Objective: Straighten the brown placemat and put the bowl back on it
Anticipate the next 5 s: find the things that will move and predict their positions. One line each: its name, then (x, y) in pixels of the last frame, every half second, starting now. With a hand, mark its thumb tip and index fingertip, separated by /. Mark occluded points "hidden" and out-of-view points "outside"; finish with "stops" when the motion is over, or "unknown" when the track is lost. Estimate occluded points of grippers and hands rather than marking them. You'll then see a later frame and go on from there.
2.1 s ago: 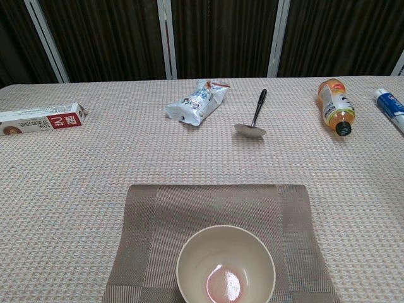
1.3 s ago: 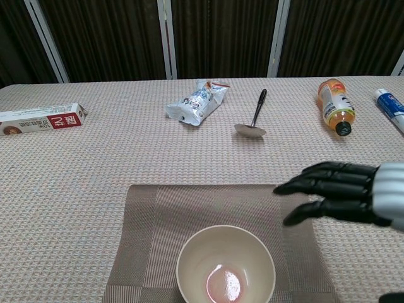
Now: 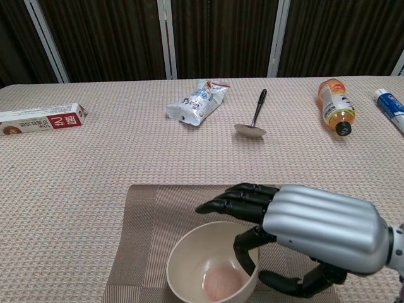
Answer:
beige bowl: (213, 264) (259, 169) (357, 135) (400, 153) (403, 165) stops
left robot hand: outside outside outside outside outside outside (54, 271)/(104, 228) (77, 300)/(126, 273) (98, 302)/(143, 291) (108, 302)/(148, 296) (113, 302)/(150, 300)
right robot hand: (260, 275)/(252, 273) (299, 170)/(290, 163) (390, 136)/(383, 128) (403, 145)/(403, 137) outside outside outside outside outside outside outside

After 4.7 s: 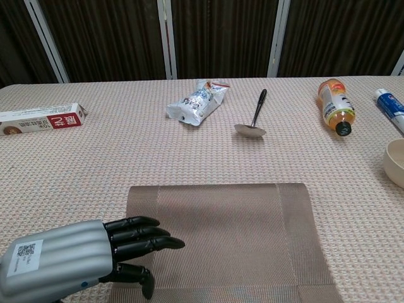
brown placemat: (222, 247) (223, 246) (225, 246) (226, 245) (226, 245) (227, 244) (226, 244) (225, 245) (221, 232) (214, 211) (192, 200)
left robot hand: (110, 302)/(148, 298) (115, 302)/(151, 301) (121, 302)/(155, 302) (124, 302)/(158, 302) (126, 302)/(157, 302) (127, 302)/(156, 302) (131, 297)/(147, 302) (139, 264)/(147, 272) (160, 174)/(167, 176) (131, 112)/(136, 108) (70, 114)/(70, 79)

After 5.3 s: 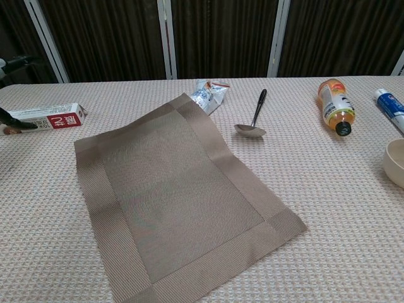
brown placemat: (174, 199) (174, 199) (174, 199) (174, 199) (174, 199) (169, 197) (166, 195) (166, 196) (170, 198) (214, 200) (261, 199)
right robot hand: outside (403, 161)/(351, 102) (342, 214)/(280, 158) (320, 238)/(256, 187) (302, 238)/(242, 188) (282, 227)/(229, 179) (277, 223)/(229, 180) (274, 216)/(245, 194) (271, 206)/(265, 207) (307, 172)/(302, 176) (345, 122)/(331, 119)

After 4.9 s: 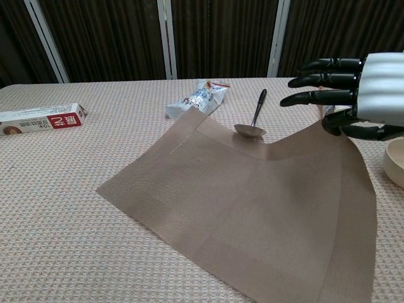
brown placemat: (259, 199) (265, 199) (266, 203) (266, 203) (266, 203) (267, 202) (268, 202) (268, 203) (269, 204) (270, 205) (262, 215)
left robot hand: outside outside outside (50, 176)/(91, 125) (110, 206)/(152, 167) (125, 206)/(169, 173) (135, 205)/(174, 176) (137, 201)/(167, 183) (138, 199)/(154, 199) (139, 199)/(145, 202) (122, 222)/(129, 226)
right robot hand: (342, 129)/(338, 134) (355, 105)/(311, 77) (374, 92)/(321, 30) outside outside outside outside outside outside outside outside

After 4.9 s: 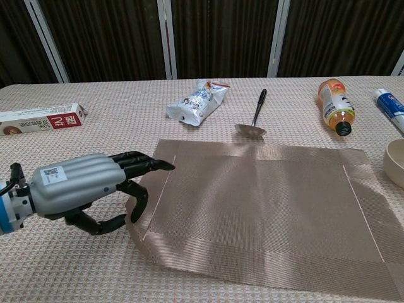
beige bowl: (403, 164) (403, 164) (403, 164) (403, 164) (403, 164) (403, 164) (403, 164) (403, 146) (343, 125) (258, 169) (232, 191)
brown placemat: (265, 213) (243, 225) (222, 230) (215, 234) (211, 235) stops
left robot hand: (126, 217)/(133, 221) (97, 256)/(104, 261) (67, 258)/(74, 264) (56, 270)/(64, 277) (17, 258)/(93, 166) (6, 139)/(42, 41) outside outside outside outside outside
right robot hand: outside outside outside outside outside outside outside (403, 174)/(403, 160) (354, 158)/(356, 144) (282, 199)/(282, 190) (259, 217)/(258, 211)

